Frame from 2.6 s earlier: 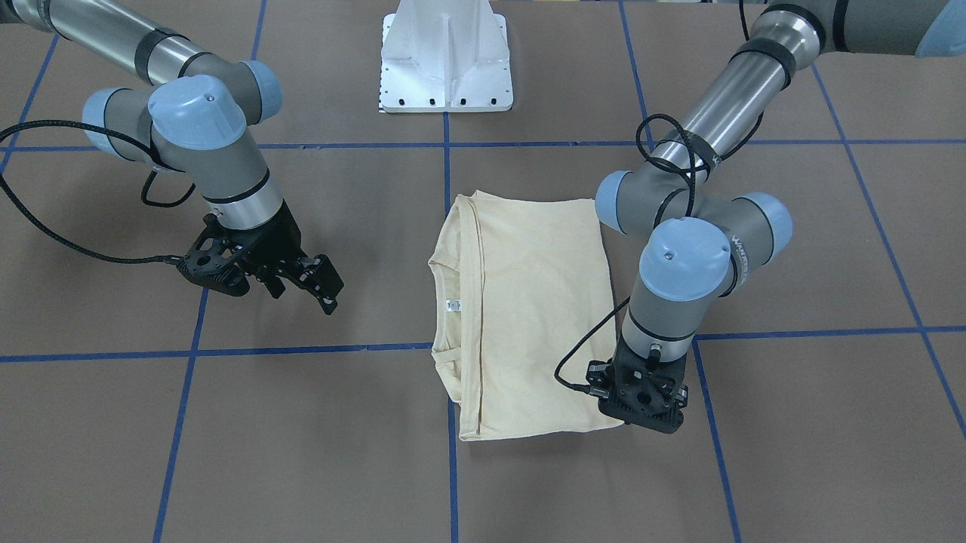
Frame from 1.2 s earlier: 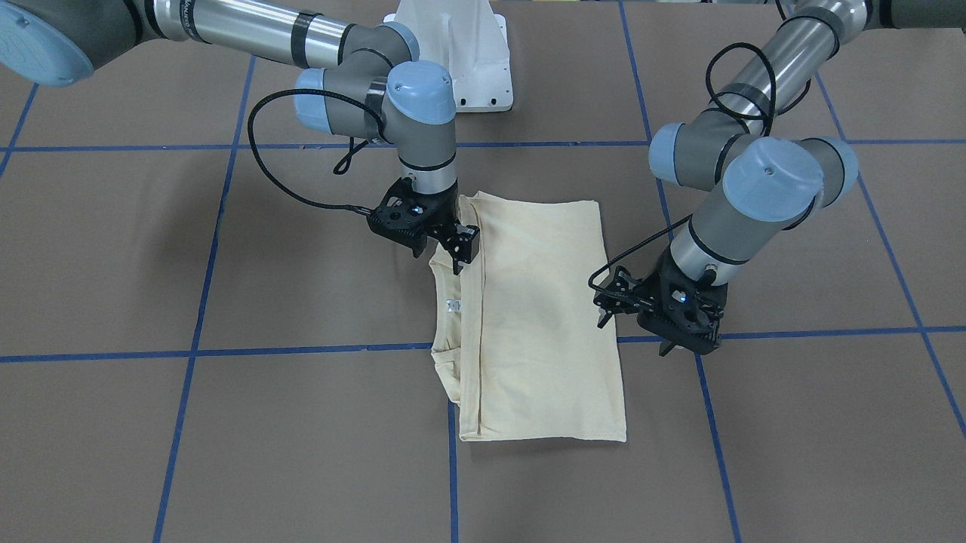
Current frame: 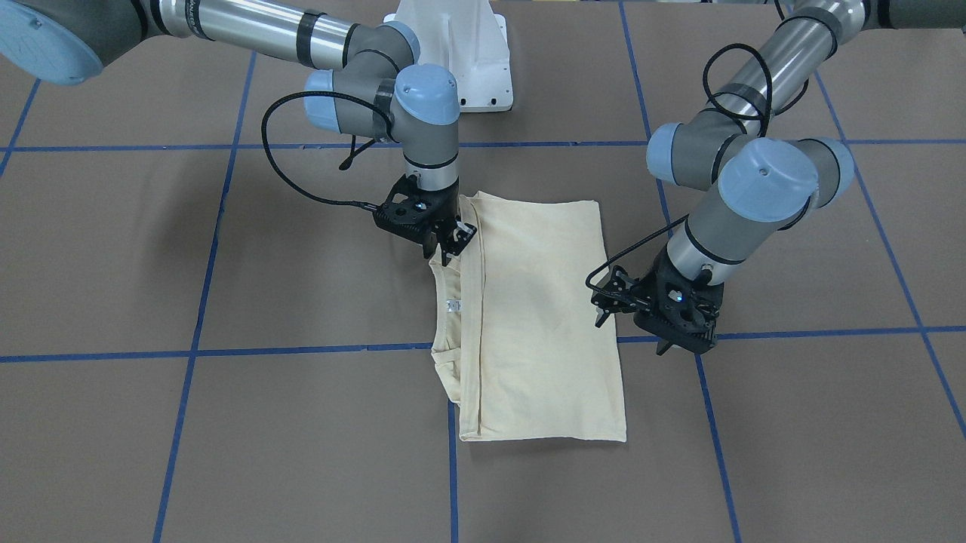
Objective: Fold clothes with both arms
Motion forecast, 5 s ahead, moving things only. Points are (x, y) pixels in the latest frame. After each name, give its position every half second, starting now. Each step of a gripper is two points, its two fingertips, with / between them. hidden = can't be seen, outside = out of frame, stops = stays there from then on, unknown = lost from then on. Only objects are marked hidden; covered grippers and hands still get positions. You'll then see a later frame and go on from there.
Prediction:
cream folded shirt: (528, 317) (528, 317) (513, 310) (490, 298) (471, 290) stops
robot's right gripper: (440, 262)/(436, 260) (431, 258)/(431, 257) (386, 238)/(385, 238) (373, 229)/(366, 227) (423, 246)/(380, 234) (421, 246)/(371, 239) (434, 251)/(383, 246) (427, 250)/(376, 246) (418, 250)/(368, 246) (372, 242)/(320, 237) (319, 231)/(265, 227)

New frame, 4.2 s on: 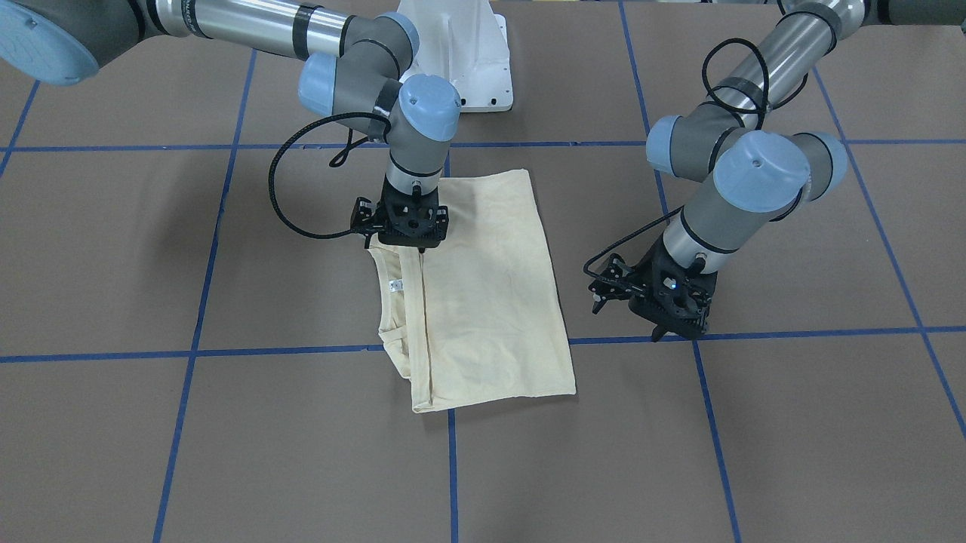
robot's left gripper: (653, 339)/(599, 313) (653, 339)/(598, 312) (652, 338)/(598, 311) (651, 338)/(597, 311) (650, 337)/(596, 310) (651, 337)/(597, 311) (650, 336)/(596, 309) (618, 295)/(566, 272) (564, 222)/(518, 206) (543, 199)/(501, 187) (541, 195)/(518, 189)
robot's right gripper: (410, 250)/(360, 245) (338, 236)/(284, 231) (333, 236)/(277, 233) (402, 265)/(348, 266) (413, 269)/(362, 275) (390, 273)/(339, 281) (330, 266)/(275, 272) (324, 237)/(267, 237) (335, 218)/(281, 214) (333, 213)/(283, 212) (339, 211)/(290, 210)

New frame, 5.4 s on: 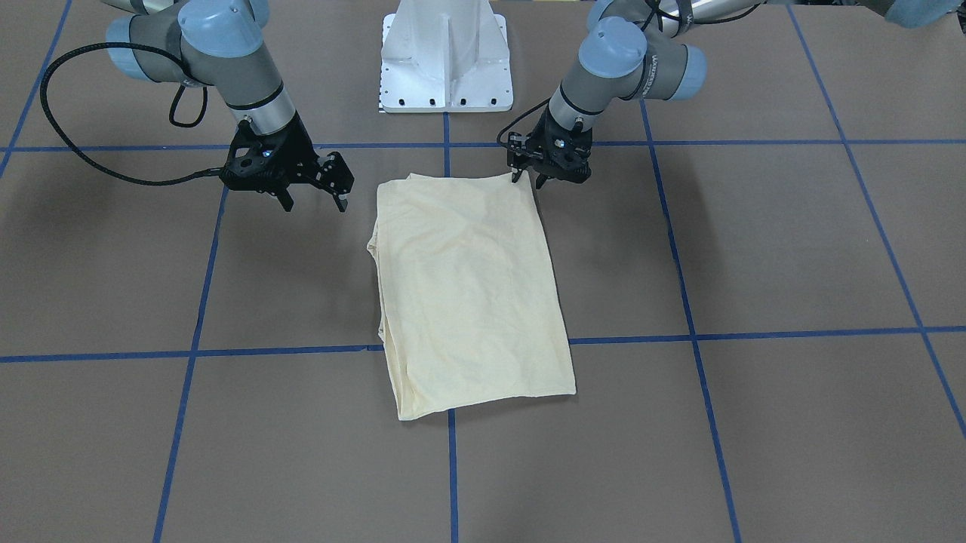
robot's left gripper: (539, 188)/(517, 181) (534, 183)/(515, 177) (529, 182)/(516, 178) (522, 179)/(521, 179) (522, 177)/(520, 177) (521, 177)/(520, 176) (520, 174)/(518, 173) (519, 172)/(518, 172) (518, 170)/(516, 170) stops
robot's right gripper: (342, 209)/(293, 209) (344, 209)/(294, 208) (345, 208)/(296, 208) (363, 211)/(316, 207) (396, 230)/(355, 221) (389, 235)/(359, 229) (388, 235)/(360, 230) (387, 234)/(364, 230) (385, 234)/(367, 231) (385, 233)/(375, 231) (385, 230)/(384, 229)

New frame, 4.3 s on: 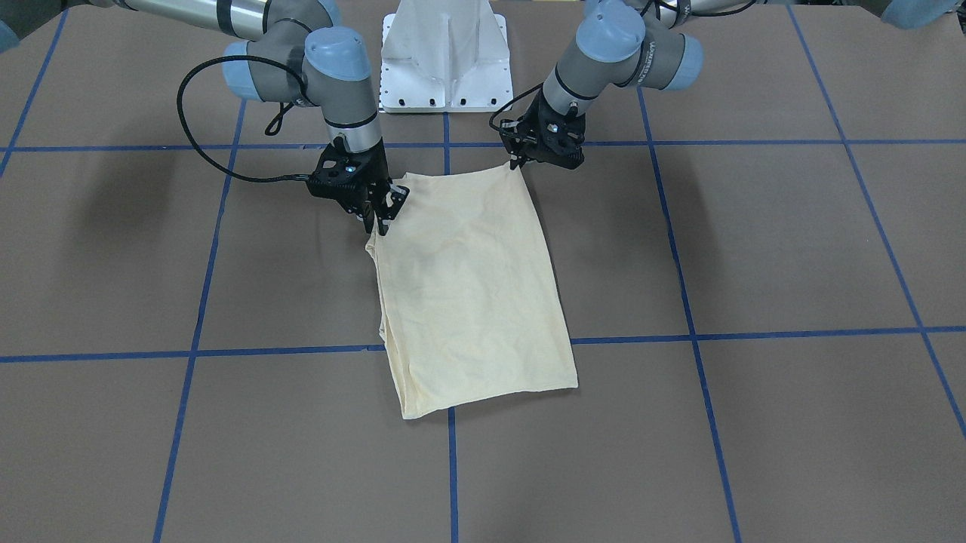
cream folded shirt: (469, 288) (470, 286) (471, 283) (457, 233) (443, 200) (443, 226) (445, 247) (449, 264) (454, 278) (457, 288) (457, 288)
robot's left gripper: (517, 169)/(516, 169) (516, 167)/(515, 166) (511, 155)/(509, 154) (513, 108)/(512, 107) (515, 83)/(514, 82) (509, 152)/(507, 151) (524, 221)/(522, 221) (537, 275)/(535, 275) (556, 313)/(549, 312) (602, 323)/(558, 308) (620, 321)/(567, 301)
robot's right gripper: (385, 234)/(370, 231) (384, 230)/(383, 230) (385, 219)/(384, 219) (374, 143)/(373, 143) (363, 133)/(362, 133) (375, 186)/(374, 185) (371, 234)/(370, 233) (381, 279)/(380, 279) (377, 293)/(366, 290) (420, 274)/(369, 265) (448, 242)/(398, 246)

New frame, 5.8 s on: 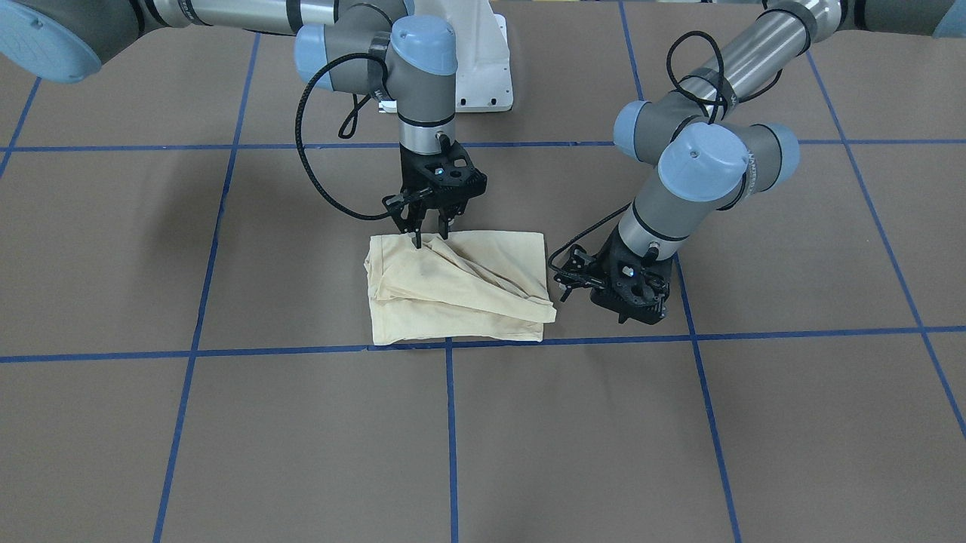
robot's left gripper: (620, 321)/(567, 300) (619, 319)/(566, 298) (618, 317)/(565, 296) (618, 317)/(565, 296) (617, 314)/(563, 293) (636, 277)/(582, 254) (729, 241)/(669, 215) (898, 233)/(828, 205) outside/(901, 183) outside outside
robot's right gripper: (434, 244)/(428, 246) (432, 250)/(432, 250) (411, 294)/(411, 294) (399, 363)/(398, 364) (424, 361)/(377, 373) (337, 325)/(271, 334) (163, 265)/(93, 276) outside outside outside outside

